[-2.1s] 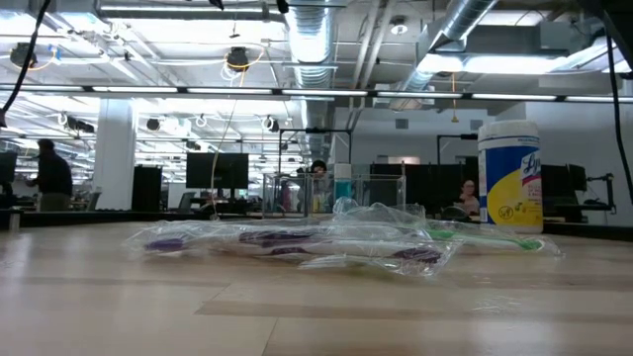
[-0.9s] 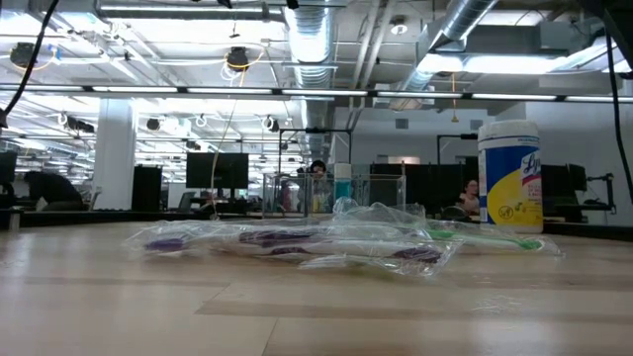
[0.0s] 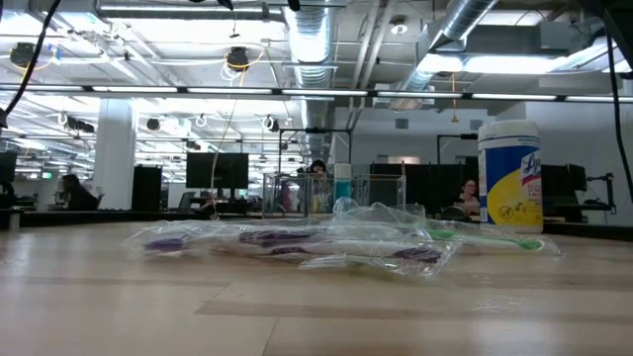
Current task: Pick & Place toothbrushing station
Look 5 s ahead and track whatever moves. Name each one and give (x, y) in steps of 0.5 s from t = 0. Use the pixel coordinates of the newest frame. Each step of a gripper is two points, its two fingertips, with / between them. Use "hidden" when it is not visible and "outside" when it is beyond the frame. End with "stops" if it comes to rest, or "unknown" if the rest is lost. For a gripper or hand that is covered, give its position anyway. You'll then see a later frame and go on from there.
small blue mouthwash bottle: hidden hidden hidden hidden hidden (247, 206) (218, 217) stops
robot's left gripper: outside outside outside outside (285, 50)/(287, 44) (280, 71)/(282, 66) (281, 78)/(282, 72) (283, 77)/(284, 71) (261, 80)/(264, 76) (221, 84)/(221, 84) (204, 141)/(205, 141)
robot's right gripper: outside outside outside outside outside/(326, 7) (301, 30)/(301, 32) (304, 27)/(304, 31) (304, 24)/(304, 28) (305, 26)/(305, 31) (299, 24)/(299, 28) (297, 20)/(297, 24)

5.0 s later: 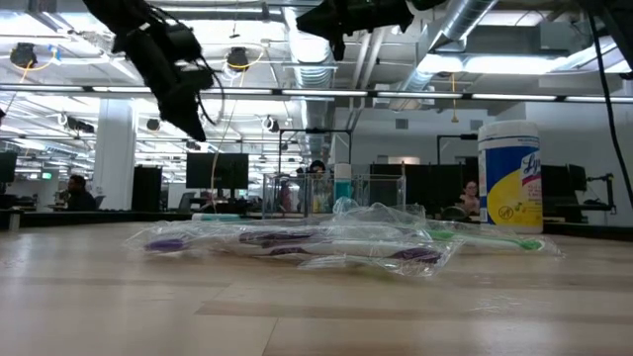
small blue mouthwash bottle: (216, 218) (216, 218) (216, 218) (216, 218) (216, 218) (216, 218) (214, 218) (222, 208) (242, 160) (260, 76) hidden
robot's left gripper: (204, 141)/(205, 141) (208, 177)/(207, 177) (210, 175)/(208, 178) (222, 162)/(224, 165) (220, 197)/(217, 199) (222, 207)/(217, 210) (223, 216)/(218, 219) (221, 224)/(219, 225) (258, 164)/(260, 162) (269, 77)/(270, 73) (261, 28)/(261, 22)
robot's right gripper: (297, 20)/(297, 24) (295, 14)/(295, 18) (294, 9)/(293, 13) (294, 2)/(294, 7) outside outside outside outside outside outside outside

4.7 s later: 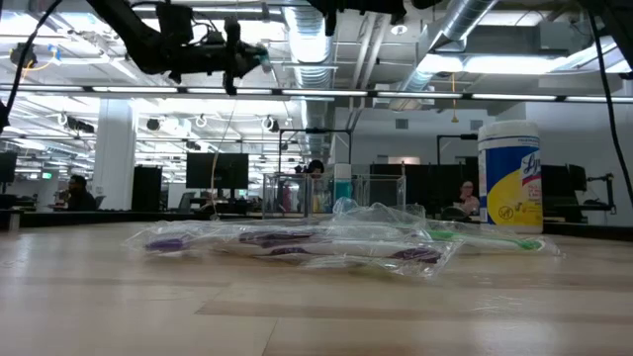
robot's left gripper: (267, 58)/(268, 53) (246, 9)/(244, 3) outside outside outside outside outside outside outside outside outside

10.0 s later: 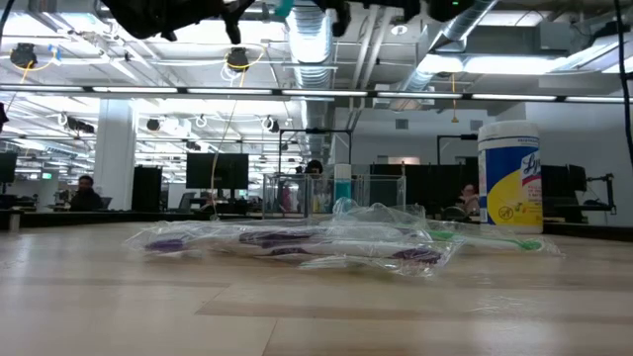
small blue mouthwash bottle: (286, 1) (320, 19) (338, 40) (345, 63) (353, 87) (356, 96) (355, 108) (332, 116) (317, 126) (317, 140) (318, 153)
robot's left gripper: outside outside outside (308, 32)/(307, 19) (316, 65)/(316, 58) (292, 117)/(295, 111) (275, 139)/(280, 134) stops
robot's right gripper: outside outside/(334, 9) (321, 20)/(325, 30) (298, 54)/(302, 63) (338, 65)/(342, 73) (348, 60)/(351, 68) (347, 74)/(350, 81) (317, 85)/(321, 93) (309, 98)/(312, 105) (309, 100)/(313, 106) (309, 111)/(313, 117)

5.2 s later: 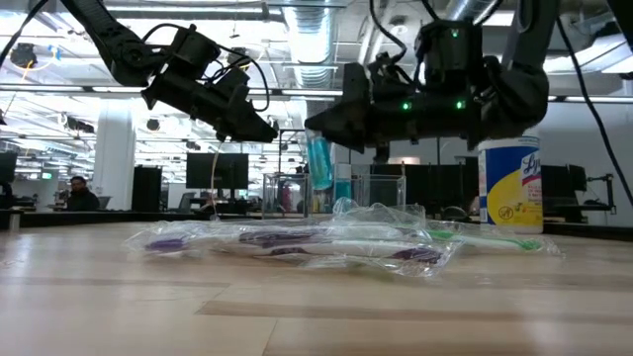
small blue mouthwash bottle: (318, 158) (316, 162) (315, 168) (317, 173) (325, 192) stops
robot's left gripper: (274, 139)/(278, 135) (273, 139)/(277, 135) (273, 139)/(277, 136) (273, 141)/(276, 137) (272, 142)/(276, 138) (276, 127)/(278, 121) outside outside outside (274, 20)/(272, 4) (274, 21)/(271, 6)
robot's right gripper: (308, 123)/(312, 129) (307, 127)/(311, 133) (306, 134)/(310, 140) (304, 133)/(310, 140) (305, 114)/(311, 125) (323, 42)/(328, 54) outside outside (361, 35)/(360, 51) (379, 55)/(373, 79) (349, 102)/(347, 124)

